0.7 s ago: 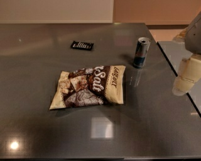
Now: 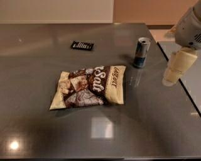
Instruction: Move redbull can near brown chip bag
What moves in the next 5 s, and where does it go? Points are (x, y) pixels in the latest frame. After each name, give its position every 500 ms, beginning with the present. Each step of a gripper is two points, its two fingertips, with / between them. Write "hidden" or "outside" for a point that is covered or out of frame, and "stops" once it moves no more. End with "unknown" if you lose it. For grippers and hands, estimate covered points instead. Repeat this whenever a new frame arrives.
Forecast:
blue and silver Red Bull can: (142, 53) (142, 53) (142, 53) (142, 53) (142, 53) (142, 53) (142, 53) (142, 53) (143, 53) (145, 55) (144, 62)
robot gripper: (166, 84)/(165, 36) (155, 72)/(156, 30) (149, 64)/(152, 28) (145, 59)/(151, 28) (143, 56)/(148, 31) (141, 54)/(145, 36) (139, 53)/(142, 40) (140, 51)/(141, 41) (142, 52)/(143, 41) (145, 53)/(145, 42) (146, 61)/(144, 48)

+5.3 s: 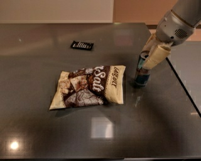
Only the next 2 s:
blue and silver Red Bull can: (144, 68) (140, 74) (135, 76) (134, 76) (132, 78)
robot gripper: (145, 68)/(143, 53) (141, 74)/(138, 59) (137, 76)/(133, 61) (137, 78)/(131, 58) (140, 85)/(128, 52)

